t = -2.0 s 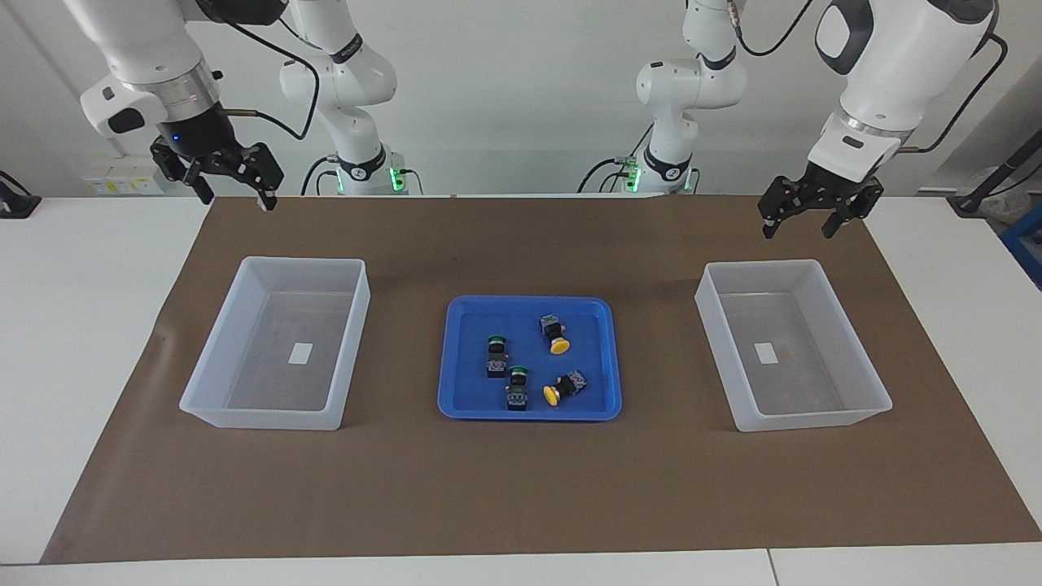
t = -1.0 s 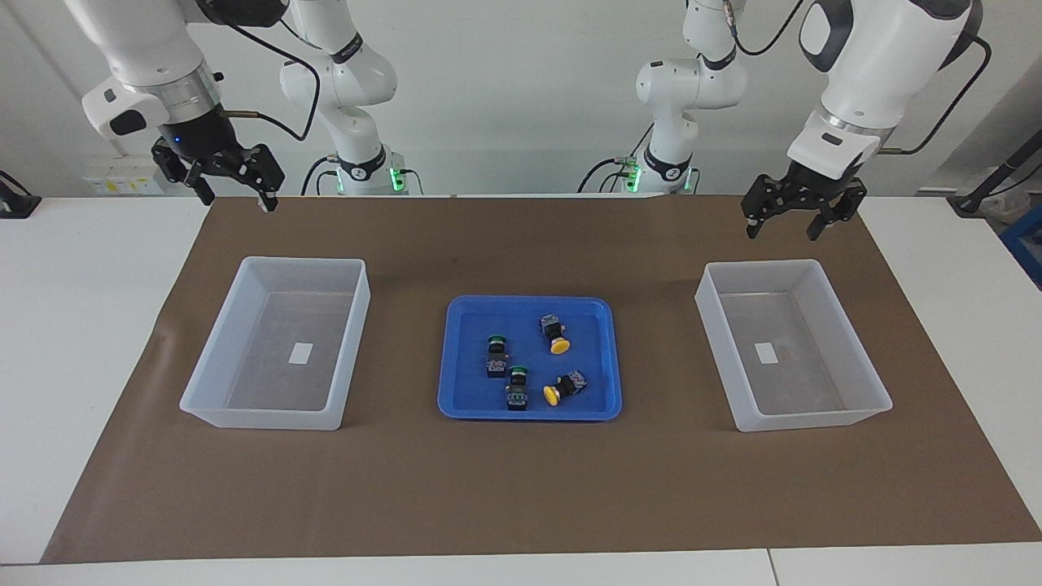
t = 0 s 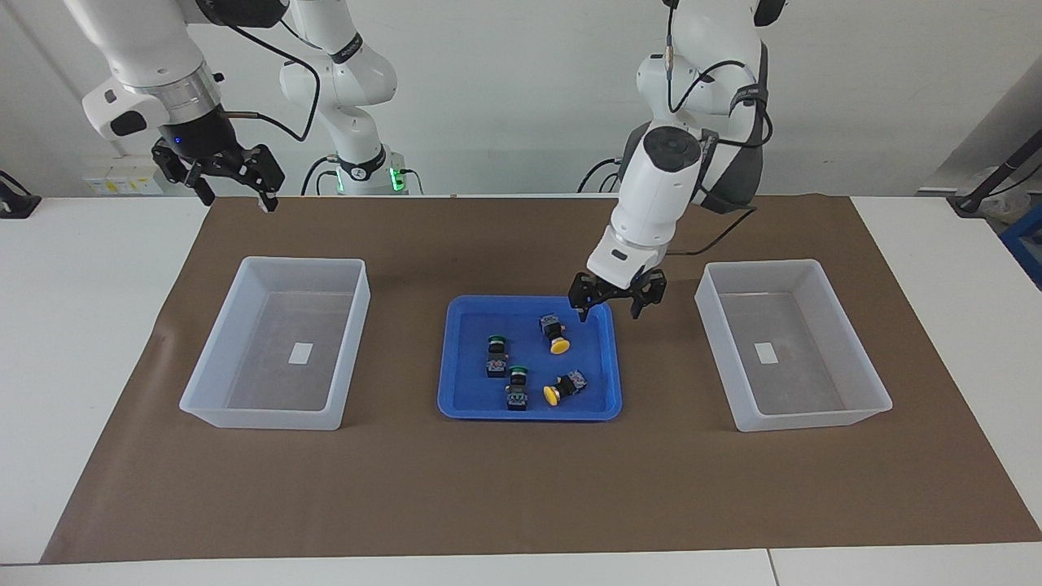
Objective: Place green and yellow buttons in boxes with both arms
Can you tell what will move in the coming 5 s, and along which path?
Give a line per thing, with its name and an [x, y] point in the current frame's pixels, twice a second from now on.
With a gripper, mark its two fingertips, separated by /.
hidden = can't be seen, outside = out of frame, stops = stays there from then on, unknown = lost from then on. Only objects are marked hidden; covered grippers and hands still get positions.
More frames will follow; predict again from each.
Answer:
yellow push button: [554, 334] [554, 334] [554, 334] [555, 334] [559, 332] [567, 333] [600, 338] [671, 338] [748, 341] [756, 345] [750, 353]
robot's left gripper: [585, 318]/[633, 315] [563, 364]/[607, 361] [543, 356]/[587, 355] [542, 348]/[584, 347] [552, 345]/[573, 345] [555, 346]/[573, 345] [569, 354]/[588, 353] [669, 349]/[690, 348] [748, 352]/[768, 353] [747, 356]/[766, 358] [740, 368]/[758, 370]
robot's right gripper: [212, 201]/[270, 207] [212, 201]/[270, 207] [213, 202]/[271, 207] [213, 202]/[272, 208] [219, 204]/[277, 208] [227, 207]/[285, 212] [223, 207]/[282, 212] [221, 214]/[280, 218] [246, 225]/[304, 229] [369, 298]/[422, 304] [453, 332]/[502, 335]

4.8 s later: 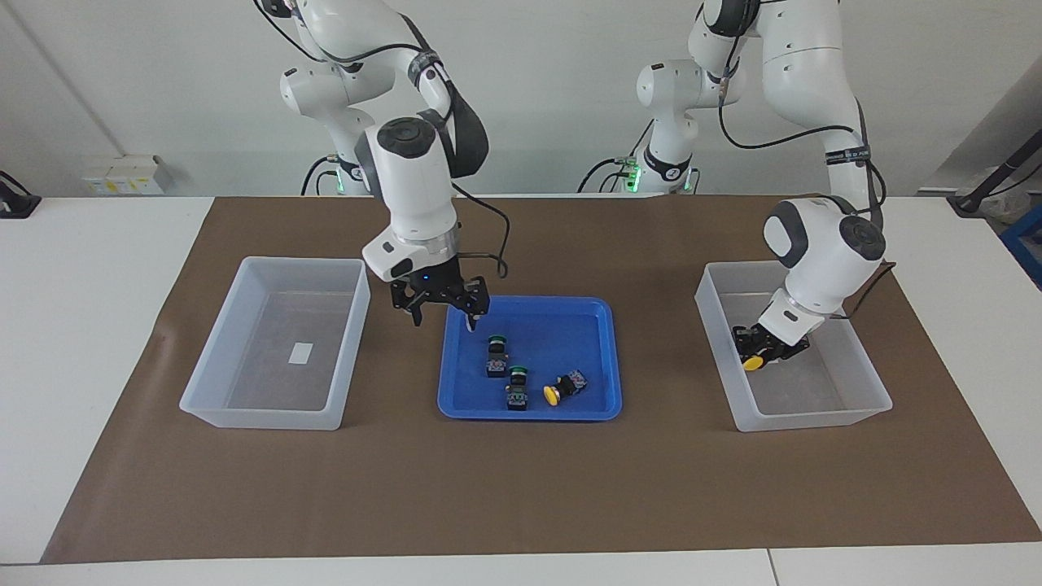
green push button: [497, 356] [497, 356] [497, 356] [497, 356] [479, 341] [456, 322] [355, 297] [298, 313] [285, 336] [282, 344] [284, 349]
robot's left gripper: [740, 364]/[759, 366] [741, 369]/[759, 370] [741, 368]/[774, 370] [766, 350]/[804, 354] [711, 344]/[744, 336] [646, 368]/[665, 347] [578, 381]/[589, 357] [576, 398]/[582, 374] [571, 397]/[576, 374] [565, 394]/[570, 373] [562, 390]/[566, 375]
robot's right gripper: [420, 323]/[470, 327] [477, 350]/[523, 348] [477, 358]/[521, 353] [474, 350]/[512, 346] [479, 352]/[504, 349] [464, 325]/[484, 324] [337, 280]/[359, 282] [278, 299]/[300, 300] [286, 333]/[307, 334] [273, 334]/[293, 335] [277, 339]/[297, 340]

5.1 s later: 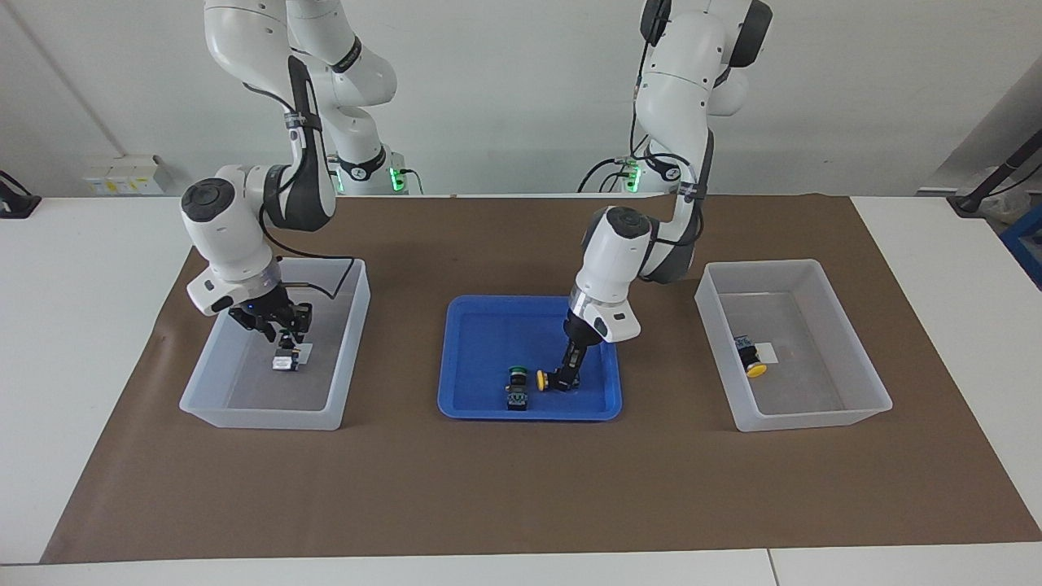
yellow push button: [557, 379] [552, 374] [610, 358] [693, 340] [769, 331] [798, 336] [805, 348] [800, 357] [794, 361] stops
green push button: [516, 389] [516, 389] [516, 389] [516, 389] [516, 389] [516, 389] [516, 389] [510, 389] [500, 374] [398, 336] [308, 334]
robot's left gripper: [561, 390]/[565, 375] [555, 384]/[563, 370] [570, 379]/[582, 364] [682, 356]/[699, 343] [778, 339]/[800, 337] [795, 341]/[819, 346] [799, 353]/[823, 360] [795, 365]/[819, 372] [787, 368]/[810, 376] [780, 364]/[815, 375] [805, 329]/[847, 345]
robot's right gripper: [274, 339]/[298, 340] [258, 336]/[305, 338] [246, 311]/[299, 312] [284, 297]/[337, 300] [408, 309]/[461, 313] [486, 365]/[535, 372] [491, 381]/[538, 387] [496, 388]/[525, 390] [494, 377]/[514, 379] [395, 320]/[418, 324] [294, 334]/[317, 335]

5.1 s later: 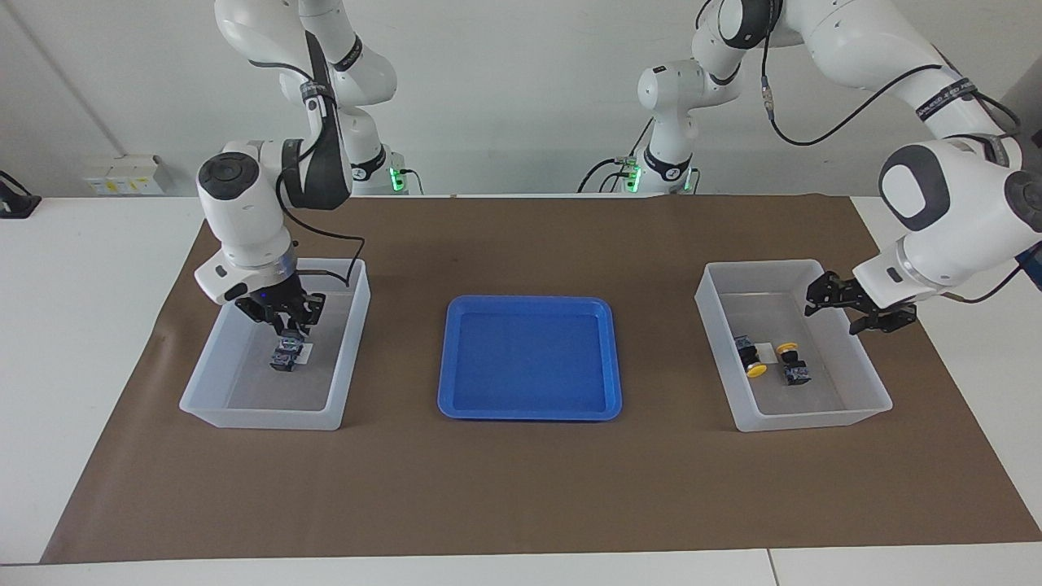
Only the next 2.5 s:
green push button: [291, 335] [307, 337] [312, 343] stops
robot's left gripper: [810, 316]/[852, 332] [796, 257]/[840, 265] [765, 234]/[807, 234] [739, 245]/[785, 244] [752, 238]/[805, 237] [755, 237]/[809, 235]
robot's right gripper: [285, 332]/[307, 334] [297, 335]/[319, 335] [277, 334]/[326, 336] [237, 289]/[293, 294] [204, 217]/[265, 224] [207, 210]/[268, 217]

